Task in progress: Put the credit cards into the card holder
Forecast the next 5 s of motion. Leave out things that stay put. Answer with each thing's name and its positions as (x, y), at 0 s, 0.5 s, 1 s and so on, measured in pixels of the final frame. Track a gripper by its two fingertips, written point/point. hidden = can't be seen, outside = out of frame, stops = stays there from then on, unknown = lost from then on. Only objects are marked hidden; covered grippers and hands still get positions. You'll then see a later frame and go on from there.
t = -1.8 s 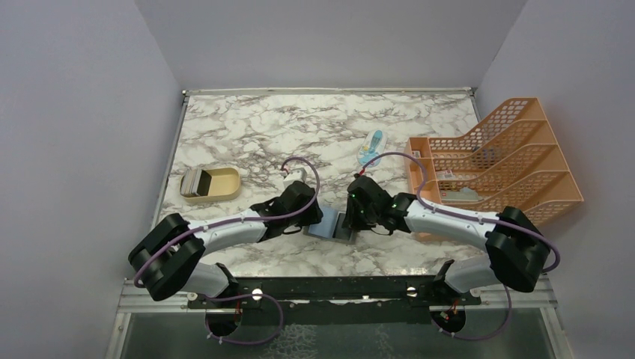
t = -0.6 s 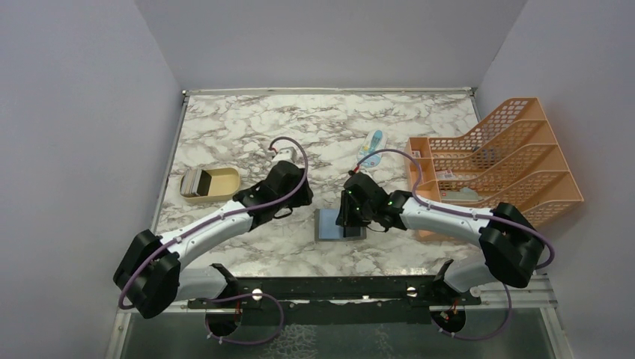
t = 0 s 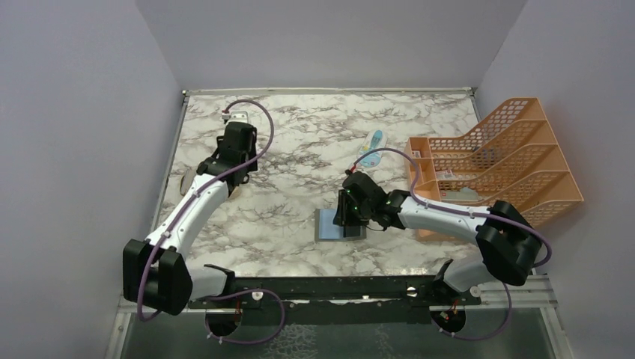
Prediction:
black credit card: hidden hidden hidden hidden hidden hidden hidden (249, 173) (288, 188) (311, 199) (322, 203)
robot's left gripper: (233, 161)/(247, 160) (198, 174)/(213, 175) (190, 177)/(205, 178) (190, 177)/(203, 178) (192, 176)/(199, 177) (195, 175)/(196, 175) (205, 166)/(205, 166) (245, 164)/(245, 164) (289, 179)/(289, 179) (310, 195)/(310, 195) (318, 196)/(318, 196)
robot's right gripper: (334, 221)/(341, 221) (333, 220)/(340, 219) (333, 219)/(339, 219) (333, 219)/(339, 219) (333, 219)/(339, 218) (333, 219)/(339, 218) (333, 220)/(339, 219) (337, 217)/(343, 216) (344, 216)/(350, 216) (345, 219)/(352, 219) (329, 207)/(338, 209)

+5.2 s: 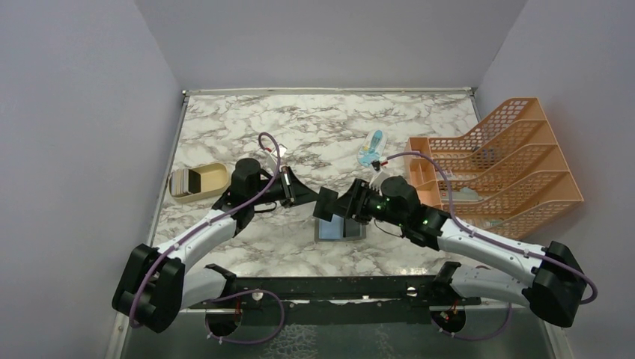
black credit card: (325, 203) (326, 203) (333, 204) (344, 207) (349, 214) (349, 222) stops
robot's left gripper: (321, 196)/(321, 196) (320, 197)/(321, 196) (314, 206)/(319, 203) (314, 220)/(317, 219) (319, 227)/(320, 227) (320, 227)/(321, 226) (320, 227)/(321, 227) (320, 227)/(321, 227) (320, 227)/(321, 227) (320, 228)/(321, 227) (324, 230)/(325, 230)
robot's right gripper: (326, 207)/(336, 210) (331, 206)/(332, 206) (340, 207)/(341, 207) (349, 209)/(350, 209) (354, 213)/(355, 213) (353, 224)/(354, 224) (353, 226)/(354, 226) (355, 227)/(356, 227) (355, 228)/(355, 228) (353, 227)/(354, 227) (351, 223)/(352, 224)

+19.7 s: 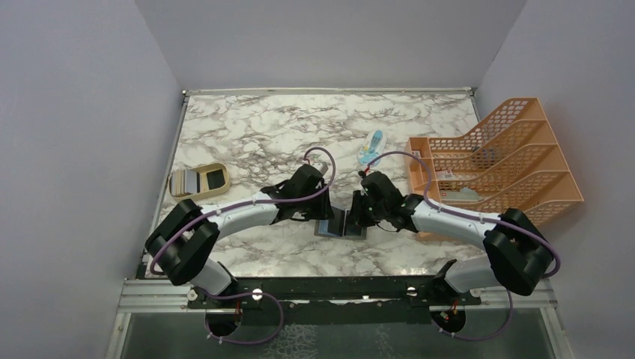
black credit card: (336, 221) (338, 222) (339, 222) (342, 222) (344, 221) (345, 221) (346, 220) (347, 221) (347, 221) (348, 220) (355, 213)
robot's right gripper: (346, 222)/(350, 222) (337, 222)/(348, 222) (334, 220)/(345, 221) (340, 218)/(341, 218) (351, 216)/(352, 216) (348, 213)/(349, 213) (350, 217)/(351, 217) (350, 217)/(351, 217) (350, 217)/(351, 217) (351, 215)/(352, 215) (357, 207)/(358, 207)

